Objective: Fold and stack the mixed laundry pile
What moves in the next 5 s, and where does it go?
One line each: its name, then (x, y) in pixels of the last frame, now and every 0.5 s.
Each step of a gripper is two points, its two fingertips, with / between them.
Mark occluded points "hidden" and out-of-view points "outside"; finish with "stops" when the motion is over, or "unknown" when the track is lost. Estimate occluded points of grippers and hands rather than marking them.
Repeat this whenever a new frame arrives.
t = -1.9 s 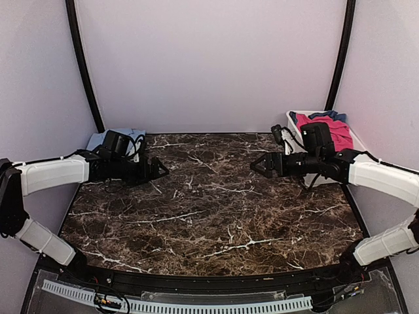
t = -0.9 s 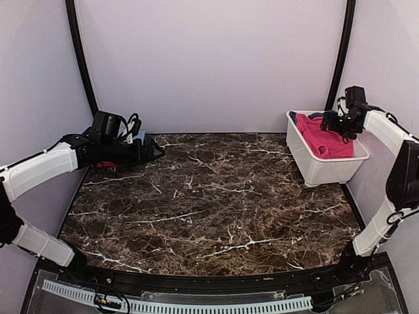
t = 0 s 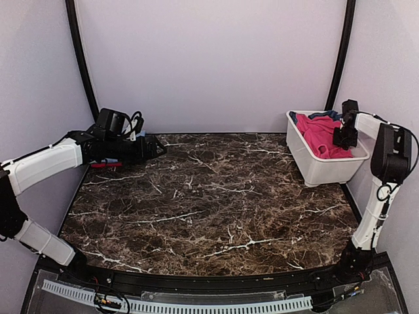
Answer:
pink trousers: (324, 137) (325, 130) (298, 120) (273, 114) (197, 139) (208, 218) (211, 224) (213, 223) (213, 217) (215, 212) (214, 204)
robot's left gripper: (147, 158)/(166, 151) (147, 156)/(166, 148) (147, 153)/(166, 145) (138, 147)/(157, 137) (121, 143)/(138, 129) (122, 148)/(139, 135) (140, 170)/(158, 164) (144, 200)/(167, 200) (143, 203)/(144, 203) (122, 167)/(123, 167) (127, 119)/(127, 119)
robot's right gripper: (339, 144)/(339, 144) (329, 104)/(330, 104) (312, 37)/(312, 37) (272, 7)/(272, 7) (189, 35)/(189, 35) (256, 111)/(271, 117) (224, 175)/(240, 170) (206, 232)/(221, 219) (244, 237)/(267, 229) (268, 212)/(294, 210) (275, 214)/(283, 213)

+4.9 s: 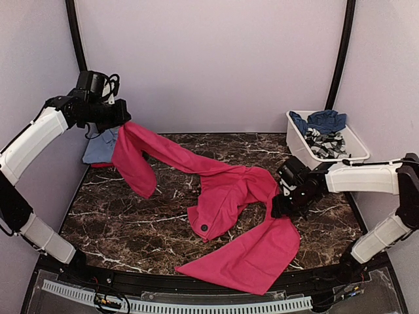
pink trousers: (219, 207) (176, 181) (183, 162) (241, 173) (261, 180) (260, 178) (250, 177) (227, 172) (197, 181) (193, 181) (189, 181)
robot's left gripper: (129, 118)/(129, 118) (74, 112)/(74, 112) (84, 79)/(85, 79) (261, 146)/(263, 147) (171, 143)/(183, 141) (191, 186)/(203, 186) (213, 204)/(217, 204) (165, 154)/(166, 154) (138, 164)/(138, 164) (125, 164)/(126, 164) (120, 161)/(120, 161)
robot's right gripper: (272, 214)/(288, 214) (226, 146)/(227, 146) (219, 101)/(220, 101) (279, 101)/(279, 101) (277, 105)/(277, 105) (278, 102)/(279, 102) (278, 102)/(279, 102) (269, 112)/(270, 112) (245, 149)/(262, 147) (204, 232)/(218, 219) (222, 229)/(224, 228)

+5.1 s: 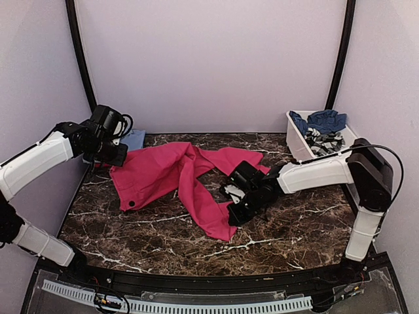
pink trousers: (189, 181) (187, 176) (184, 182) (184, 183) (188, 179) (205, 170) (211, 195) (211, 198) (211, 198) (210, 200) (209, 202)
robot's left gripper: (119, 157)/(120, 157) (99, 139)/(100, 139) (99, 154)/(99, 154) (101, 155)/(101, 155) (101, 146)/(101, 146) (87, 142)/(88, 142) (67, 165)/(78, 171) (114, 168)/(124, 173) (131, 196)/(138, 200) (128, 199)/(136, 205) (107, 173)/(121, 178)
robot's right gripper: (229, 224)/(230, 224) (285, 153)/(285, 153) (246, 216)/(263, 210) (233, 229)/(242, 225) (268, 172)/(269, 171) (314, 159)/(314, 159) (302, 172)/(325, 169) (249, 192)/(266, 184) (239, 215)/(239, 215) (242, 259)/(242, 259) (231, 246)/(243, 232)

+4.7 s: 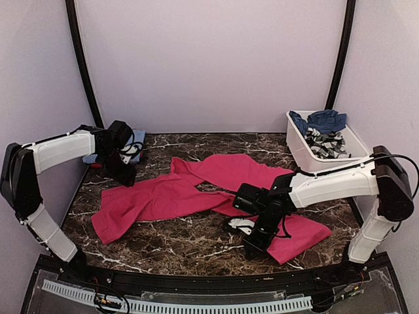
pink trousers: (210, 201) (209, 202) (208, 202) (205, 207) (201, 213) (201, 213) (193, 213) (185, 214) stops
robot's left gripper: (118, 178)/(132, 185) (106, 186)/(121, 192) (111, 192)/(121, 197) (111, 185)/(114, 186) (102, 168)/(113, 166) (106, 189)/(118, 181) (103, 188)/(110, 180) (90, 175)/(98, 166) (152, 136)/(165, 134) (250, 185)/(262, 197) (251, 194)/(259, 202)
robot's right gripper: (248, 259)/(248, 259) (220, 220)/(235, 205) (215, 206)/(229, 192) (214, 233)/(215, 233) (207, 249)/(208, 248) (207, 251)/(207, 250) (204, 249)/(204, 249) (185, 246)/(192, 235) (257, 179)/(269, 178) (290, 160)/(304, 164) (295, 162)/(309, 166)

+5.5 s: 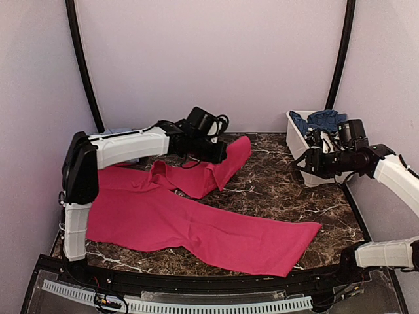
pink trousers: (179, 214) (176, 216) (176, 216) (176, 216) (176, 216) (176, 216) (182, 215) (188, 215) (192, 215) stops
robot's left gripper: (225, 157)/(225, 157) (170, 167)/(170, 166) (178, 177)/(178, 177) (185, 178)/(185, 178) (191, 178)/(191, 178) (194, 177)/(196, 176) (172, 150)/(185, 145) (154, 157)/(169, 159) (151, 177)/(161, 180) (144, 179)/(157, 184) (121, 182)/(137, 183)
robot's right gripper: (293, 165)/(305, 169) (259, 172)/(269, 175) (218, 158)/(227, 161) (205, 163)/(213, 165) (202, 170)/(210, 173) (204, 171)/(205, 171) (260, 158)/(260, 158) (319, 165)/(319, 165) (322, 170)/(323, 171) (321, 178)/(322, 178) (329, 179)/(329, 180)

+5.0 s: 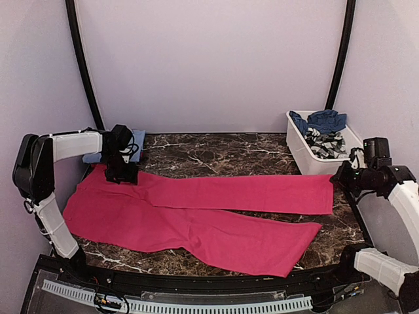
pink trousers: (194, 215) (194, 216) (193, 217) (192, 218) (192, 217) (194, 209) (196, 199) (197, 198) (198, 197) (199, 195) (195, 184)
robot's left gripper: (121, 182)/(137, 184) (125, 188)/(141, 189) (107, 181)/(124, 168) (95, 211)/(109, 193) (98, 220)/(111, 205) (108, 213)/(119, 200) (98, 194)/(110, 177) (83, 220)/(92, 200) (87, 225)/(92, 211) (93, 208)/(93, 208) (75, 171)/(75, 170)
robot's right gripper: (331, 179)/(331, 179) (323, 171)/(330, 178) (300, 174)/(315, 182) (237, 242)/(253, 227) (233, 245)/(249, 234) (231, 214)/(246, 210) (238, 202)/(256, 192) (247, 252)/(261, 231) (252, 248)/(261, 232) (264, 223)/(265, 222) (260, 185)/(261, 185)

